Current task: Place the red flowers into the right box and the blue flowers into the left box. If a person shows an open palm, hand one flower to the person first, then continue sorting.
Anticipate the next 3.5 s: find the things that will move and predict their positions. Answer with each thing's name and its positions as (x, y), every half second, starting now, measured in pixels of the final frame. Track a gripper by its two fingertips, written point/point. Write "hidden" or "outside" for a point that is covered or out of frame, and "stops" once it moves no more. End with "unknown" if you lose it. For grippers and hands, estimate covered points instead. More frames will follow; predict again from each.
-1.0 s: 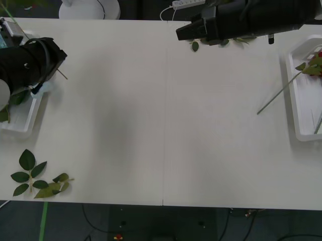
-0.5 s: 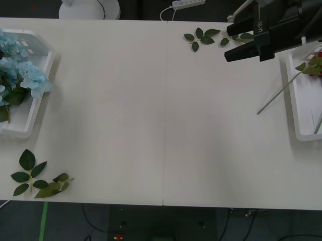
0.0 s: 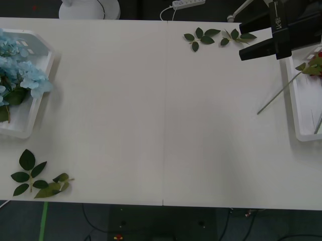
blue hydrangea with stem: hidden (0, 56) (28, 65) (39, 68) stops
robot's left gripper: outside (11, 93)/(5, 99) outside outside (23, 97)/(2, 107) (90, 122)/(61, 114) (93, 103)/(81, 86) (99, 109)/(90, 86)

